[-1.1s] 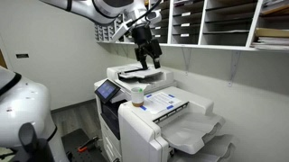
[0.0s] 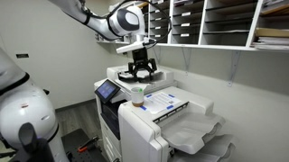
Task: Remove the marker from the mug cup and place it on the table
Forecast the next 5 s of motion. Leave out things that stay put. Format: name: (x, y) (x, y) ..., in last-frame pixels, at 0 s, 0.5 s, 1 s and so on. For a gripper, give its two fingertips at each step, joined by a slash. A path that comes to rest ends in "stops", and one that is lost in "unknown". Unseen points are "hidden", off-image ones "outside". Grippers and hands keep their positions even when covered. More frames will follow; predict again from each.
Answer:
green marker: (138, 96) (138, 96) (138, 96) (138, 96) (138, 96) (138, 96) (138, 96) (138, 96) (138, 96) (138, 96) (139, 87)
gripper: (151, 81)/(137, 82) (146, 85)/(132, 87) (143, 89)/(129, 91) (144, 85)/(132, 87) (145, 84)/(136, 86) (145, 83)/(136, 86) (142, 85)/(139, 87) (139, 89)/(136, 90) (140, 91)/(136, 93) (140, 92)/(138, 93) (141, 84)/(139, 85)

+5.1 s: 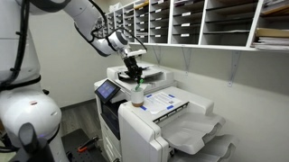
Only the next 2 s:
green marker: (139, 86) (146, 84) (152, 87) (156, 94) (161, 100)
gripper: (141, 82)/(139, 83) (148, 77)/(146, 77) (159, 89)/(157, 90) (164, 96)/(161, 97) (163, 87)/(154, 89)

